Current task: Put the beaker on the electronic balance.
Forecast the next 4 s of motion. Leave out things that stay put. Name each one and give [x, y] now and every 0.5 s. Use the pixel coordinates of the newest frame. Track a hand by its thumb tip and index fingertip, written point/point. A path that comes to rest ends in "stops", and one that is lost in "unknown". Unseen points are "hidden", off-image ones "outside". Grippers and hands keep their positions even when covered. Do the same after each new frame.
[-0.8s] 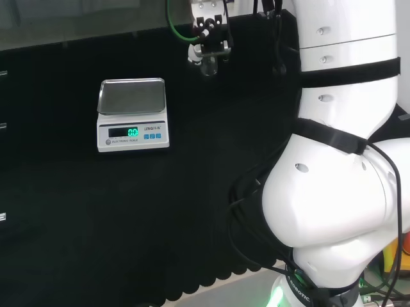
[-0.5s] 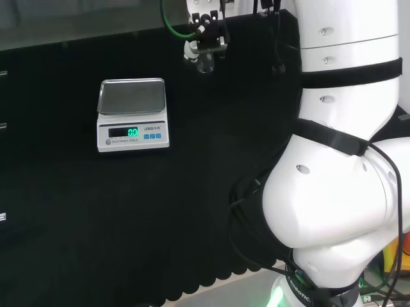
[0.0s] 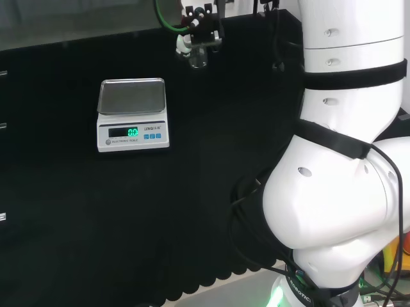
clear glass beaker: [198, 56] [184, 56] [168, 59] [154, 65] [146, 71] [137, 78] [134, 87] stops
white robot hand: [187, 54]/[205, 51] [173, 54]/[192, 50] [156, 57]/[175, 53] [143, 63]/[161, 59] [134, 68]/[153, 64] [127, 74]/[145, 71] [124, 85]/[143, 81] [124, 85]/[144, 80] [122, 81]/[145, 76]

